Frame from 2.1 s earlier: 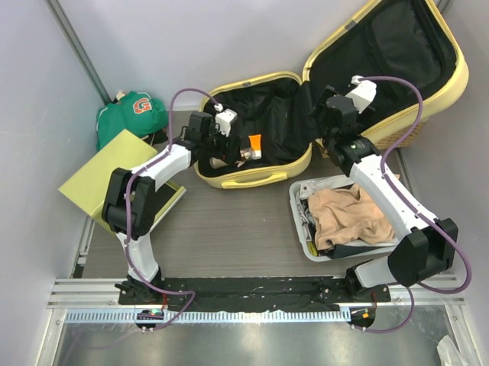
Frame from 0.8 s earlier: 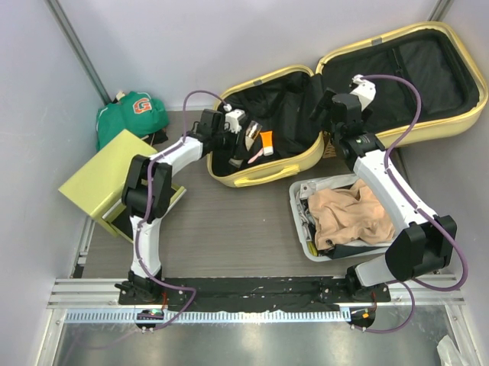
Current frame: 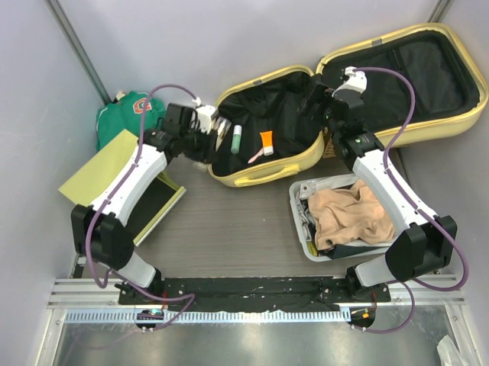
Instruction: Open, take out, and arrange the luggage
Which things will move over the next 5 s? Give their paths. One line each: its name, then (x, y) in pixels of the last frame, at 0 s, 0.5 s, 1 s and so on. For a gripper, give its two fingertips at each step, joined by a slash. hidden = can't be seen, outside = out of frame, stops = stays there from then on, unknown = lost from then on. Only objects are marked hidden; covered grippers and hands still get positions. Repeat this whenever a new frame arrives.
beige bottle with clear cap: (212, 143) (169, 198) (153, 207) (148, 212) stops
green bottle with white cap: (236, 139) (236, 139) (236, 139) (236, 139) (236, 139) (236, 139) (236, 139) (237, 138) (237, 138) hidden (143, 208)
robot's left gripper: (205, 154)/(216, 158) (161, 204)/(172, 210) (143, 211)/(154, 217) (132, 208)/(151, 219) (152, 172)/(174, 182) (225, 127)/(242, 129) (232, 146)/(244, 145) (236, 146)/(241, 145) (217, 152)/(222, 154) (163, 203)/(170, 205) (136, 214)/(143, 218)
robot's right gripper: (305, 101)/(331, 109) (304, 99)/(329, 106) (303, 98)/(329, 105) (303, 98)/(328, 105) (303, 98)/(328, 105) (306, 90)/(331, 97) (300, 83)/(326, 90) (301, 84)/(327, 91) (299, 83)/(324, 90) (296, 83)/(321, 90) (296, 87)/(320, 94)

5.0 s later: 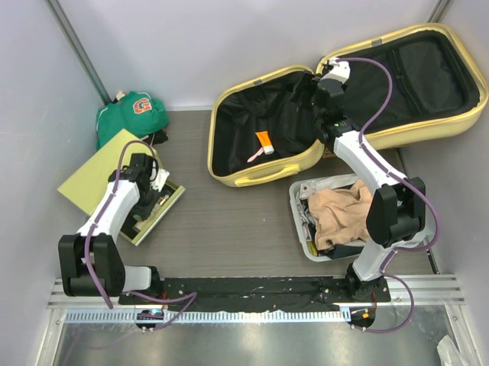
green bottle with white cap: (143, 208) (133, 206) (137, 208) (142, 209) stops
orange tube: (265, 143) (265, 143) (265, 143) (265, 143) (265, 141) (257, 128) (232, 103) (229, 117) (220, 131) (204, 149) (149, 195)
robot's left gripper: (136, 215)/(143, 218) (133, 194)/(156, 200) (176, 156)/(198, 160) (170, 148)/(195, 148) (170, 145)/(195, 145) (201, 124)/(221, 121) (221, 128)/(234, 117) (220, 123)/(228, 110) (229, 115)/(231, 111) (208, 133)/(210, 131) (153, 185)/(157, 186)
robot's right gripper: (296, 87)/(320, 94) (297, 88)/(320, 95) (252, 106)/(276, 97) (259, 144)/(277, 134) (266, 148)/(276, 143) (254, 132)/(263, 128) (235, 116)/(245, 112) (234, 127)/(243, 122) (229, 131)/(238, 126) (234, 129)/(253, 118) (278, 114)/(301, 109)

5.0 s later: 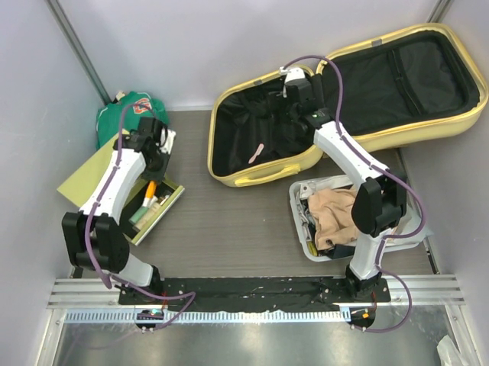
orange tube: (150, 194) (142, 206) stops
small pink brush: (257, 153) (257, 153) (257, 153) (257, 153) (257, 153) (257, 153) (261, 150) (271, 139) (261, 125) (249, 106) (231, 97)
robot's left gripper: (156, 182)/(159, 183) (132, 191)/(149, 202) (165, 165)/(186, 172) (178, 171)/(198, 175) (179, 172)/(198, 176) (178, 173)/(198, 177) (178, 174)/(198, 178) (180, 170)/(200, 174) (188, 160)/(208, 161) (186, 145)/(207, 145) (193, 134)/(212, 130)
robot's right gripper: (276, 115)/(299, 110) (278, 113)/(301, 110) (257, 122)/(275, 118) (255, 152)/(271, 150) (259, 148)/(272, 149) (258, 148)/(271, 149) (264, 149)/(267, 149) (273, 141)/(273, 141) (262, 118)/(262, 118) (261, 95)/(262, 95) (226, 91)/(226, 91)

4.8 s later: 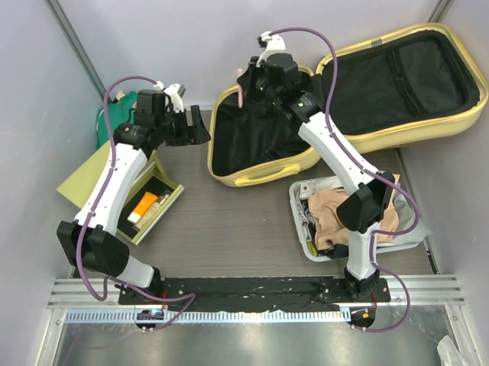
small pink brush: (240, 88) (216, 112) (211, 111) (209, 114) (183, 150) (144, 203) (140, 202) (139, 198) hidden hidden hidden
robot's left gripper: (189, 139)/(210, 137) (200, 122)/(214, 114) (210, 119)/(217, 112) (218, 113)/(218, 112) (181, 157)/(181, 157) (143, 204)/(144, 205) (139, 191)/(159, 196) (169, 168)/(190, 170) (170, 183)/(190, 183) stops
robot's right gripper: (241, 80)/(241, 80) (210, 109)/(211, 109) (209, 105)/(209, 105) (210, 104)/(213, 105) (248, 104)/(261, 106) (266, 91)/(279, 95) (265, 94)/(279, 96) (246, 139)/(261, 133) (262, 153)/(278, 148) (255, 160)/(270, 155) (258, 161)/(259, 161)

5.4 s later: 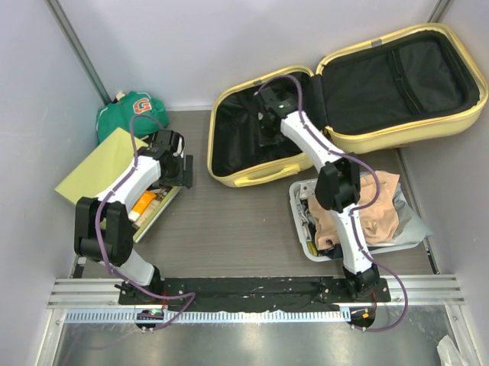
robot's left gripper: (167, 186)/(188, 186) (167, 186)/(188, 185) (167, 188)/(188, 187) (164, 187)/(185, 186) (159, 182)/(181, 182) stops
robot's right gripper: (266, 148)/(266, 148) (280, 134)/(280, 134) (276, 130)/(291, 131) (253, 127)/(264, 126) (253, 153)/(263, 152) (253, 158)/(266, 157) (257, 156)/(257, 156) (262, 135)/(262, 135) (258, 129)/(258, 129) (252, 121)/(252, 121) (243, 115)/(255, 116)

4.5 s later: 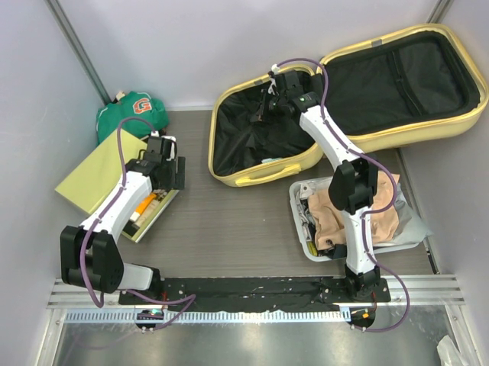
yellow-green drawer cabinet: (109, 179) (109, 179) (109, 179) (109, 179) (108, 179) (97, 179) (90, 179) stops
yellow-green drawer: (146, 205) (146, 205) (146, 205) (146, 205) (145, 205) (137, 201) (133, 198) hidden hidden hidden hidden
robot's left gripper: (157, 185)/(179, 185) (158, 184)/(180, 185) (162, 195)/(181, 195) (174, 192)/(194, 194) (176, 209)/(195, 212) (162, 202)/(181, 202) (153, 197)/(172, 199) (127, 193)/(147, 195) (120, 191)/(140, 194) (157, 149)/(179, 152) (154, 100)/(184, 98)
robot's right gripper: (253, 121)/(253, 121) (242, 115)/(254, 116) (255, 107)/(267, 108) (257, 107)/(270, 108) (261, 101)/(274, 101) (262, 99)/(275, 99) (261, 97)/(274, 98) (261, 97)/(274, 98) (261, 94)/(275, 96) (273, 90)/(288, 91) (298, 87)/(327, 90)

